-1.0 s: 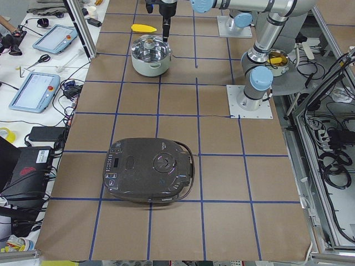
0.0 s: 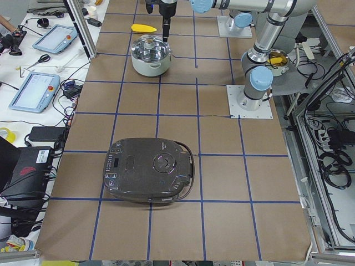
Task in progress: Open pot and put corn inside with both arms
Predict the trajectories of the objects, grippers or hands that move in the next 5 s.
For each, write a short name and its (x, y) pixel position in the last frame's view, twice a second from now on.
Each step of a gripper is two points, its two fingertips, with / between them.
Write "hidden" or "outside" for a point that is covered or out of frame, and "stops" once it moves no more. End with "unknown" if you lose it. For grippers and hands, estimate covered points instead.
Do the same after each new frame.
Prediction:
right gripper: (165, 42)/(166, 37) (166, 41)/(166, 36) (166, 41)/(166, 36) (165, 41)/(166, 36) (159, 40)/(160, 35) (150, 40)/(151, 35) (142, 39)/(142, 34) (145, 45)/(145, 39) (148, 48)/(148, 42) stops

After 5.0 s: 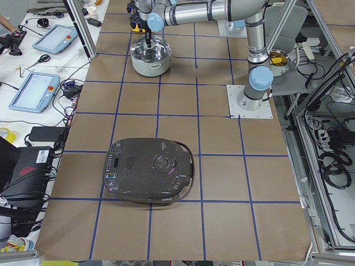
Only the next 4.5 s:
glass pot lid: (150, 48) (147, 56) (146, 73) (148, 96) (149, 108) (150, 112) stops
yellow corn cob: (144, 28) (142, 20) (142, 16) (145, 25) (147, 40) (149, 46) (150, 51) (150, 55) stops
left gripper: (140, 30)/(141, 27) (139, 22)/(140, 18) (139, 18)/(140, 14) (141, 27)/(142, 24) (143, 42)/(144, 39) (146, 49)/(147, 45) (146, 41)/(147, 36) (146, 28)/(146, 23) outside outside
right gripper: (149, 47)/(149, 44) (146, 55)/(146, 52) (145, 72)/(145, 68) (146, 95)/(146, 90) (147, 107)/(147, 103) (148, 112)/(148, 107) (147, 108)/(147, 102) (145, 101)/(145, 95) (148, 82)/(148, 75) (152, 63)/(152, 57)

